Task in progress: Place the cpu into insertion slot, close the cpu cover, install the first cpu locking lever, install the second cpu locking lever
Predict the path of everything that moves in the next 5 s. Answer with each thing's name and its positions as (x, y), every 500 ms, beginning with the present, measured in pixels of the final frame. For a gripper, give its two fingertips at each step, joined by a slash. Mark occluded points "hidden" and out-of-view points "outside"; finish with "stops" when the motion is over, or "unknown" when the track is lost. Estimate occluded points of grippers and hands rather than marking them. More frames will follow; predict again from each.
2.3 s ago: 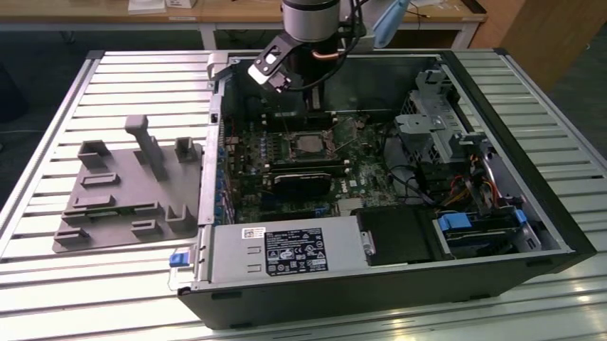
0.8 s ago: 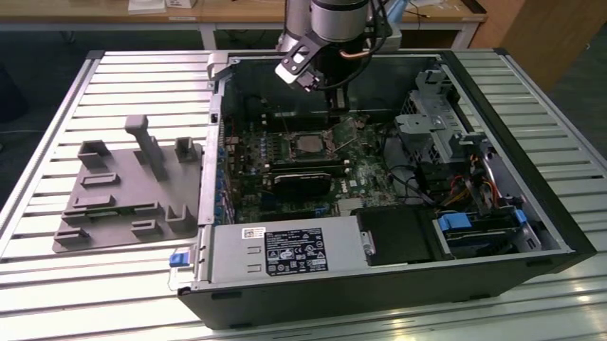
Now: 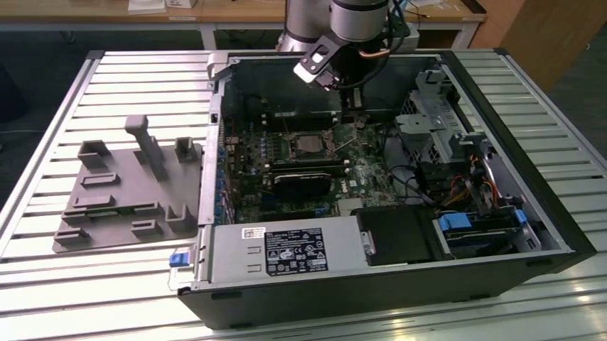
gripper: (345, 126)/(345, 126) (353, 126)/(353, 126) (361, 125)/(361, 125) (365, 125)/(365, 125) (365, 127)/(365, 127) (365, 129)/(365, 129) (364, 131)/(364, 131) (364, 131)/(364, 131) (363, 131)/(363, 131) (360, 131)/(360, 131) (358, 132)/(358, 132)

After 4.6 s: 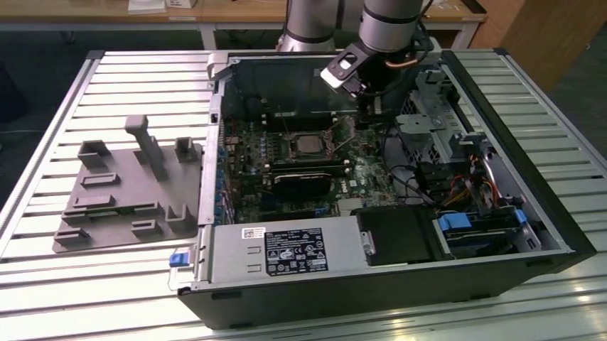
metal cpu socket cover: (341, 134) (341, 134) (340, 134) (338, 133) (335, 132) (333, 132) (331, 132) (330, 132) stops
gripper: (359, 131)/(359, 131) (358, 132)/(358, 132) (358, 132)/(358, 132) (355, 132)/(355, 132) (349, 132)/(349, 132) (345, 132)/(345, 132) (340, 133)/(340, 132) (337, 133)/(337, 133) stops

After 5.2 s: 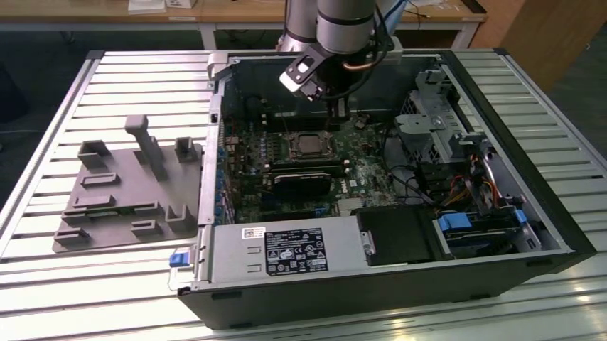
metal cpu socket cover: (325, 132) (322, 133) (321, 133) (319, 134) (316, 135) (315, 137) (313, 139) stops
gripper: (332, 134)/(332, 133) (328, 134)/(328, 134) (326, 135)/(326, 135) (323, 137)/(323, 137) (319, 138)/(319, 138) (314, 140)/(314, 140) stops

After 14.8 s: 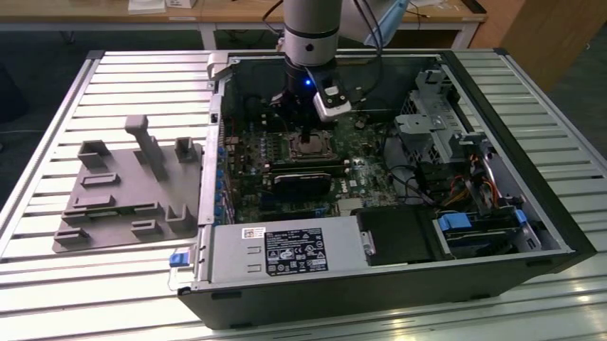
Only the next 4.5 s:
gripper: (306, 143)/(306, 143) (306, 143)/(306, 143) (307, 141)/(307, 141) (307, 137)/(307, 137) (308, 133)/(307, 133) (307, 133)/(307, 133) (302, 133)/(302, 133) (296, 134)/(296, 134) (289, 134)/(288, 134) (283, 133)/(283, 133)

